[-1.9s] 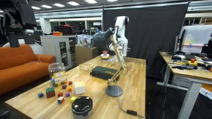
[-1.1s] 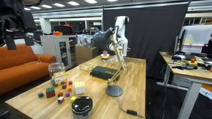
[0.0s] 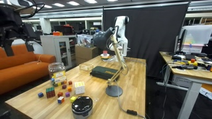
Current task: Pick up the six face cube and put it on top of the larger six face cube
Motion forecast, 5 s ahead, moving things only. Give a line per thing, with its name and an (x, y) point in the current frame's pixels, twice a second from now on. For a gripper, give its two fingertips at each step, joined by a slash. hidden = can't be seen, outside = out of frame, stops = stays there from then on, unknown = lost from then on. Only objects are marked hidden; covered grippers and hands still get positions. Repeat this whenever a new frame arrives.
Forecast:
gripper: (31, 51)/(13, 56) (31, 52)/(12, 56) (27, 57)/(13, 60) (26, 59)/(15, 62) (27, 58)/(19, 60) (27, 61)/(24, 59) (27, 61)/(24, 59) (33, 66)/(33, 61) (36, 72)/(37, 67) (36, 73)/(37, 67) (39, 82)/(41, 75)

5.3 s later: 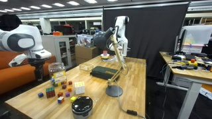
black Rubik's cube: (50, 93) (50, 93) (50, 93) (50, 93) (50, 93) (50, 92) (51, 92) (52, 90) (55, 84) (58, 78) (59, 77)
gripper: (42, 82)/(43, 76) (40, 85)/(41, 79) (45, 89)/(46, 82) (50, 88)/(51, 82) (52, 89)/(52, 83) (51, 92)/(52, 86) (52, 92)/(52, 88) (53, 90)/(53, 87) (56, 83)/(55, 82) (60, 76)/(60, 75) (60, 76)/(60, 75)

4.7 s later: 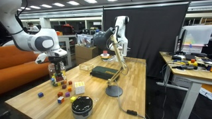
black Rubik's cube: (59, 77) (60, 77) (71, 70) (73, 70) (74, 71) (77, 75) (75, 81) stops
gripper: (60, 76)/(60, 75) (61, 76)/(61, 74) (72, 69)/(72, 68) (74, 69)/(74, 68) (75, 69)/(76, 68) (78, 75)/(78, 73) (76, 80)/(76, 79) (77, 80)/(77, 78) (78, 80)/(78, 79) (75, 81)/(76, 79) (75, 80)/(76, 79)

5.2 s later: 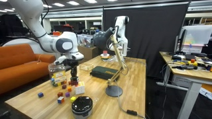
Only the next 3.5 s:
gripper: (75, 80)/(76, 79) (75, 80)/(76, 79) (77, 81)/(77, 80) (79, 81)/(79, 80) (79, 82)/(80, 79) (79, 82)/(79, 79) (76, 81)/(77, 76) (71, 81)/(72, 76)

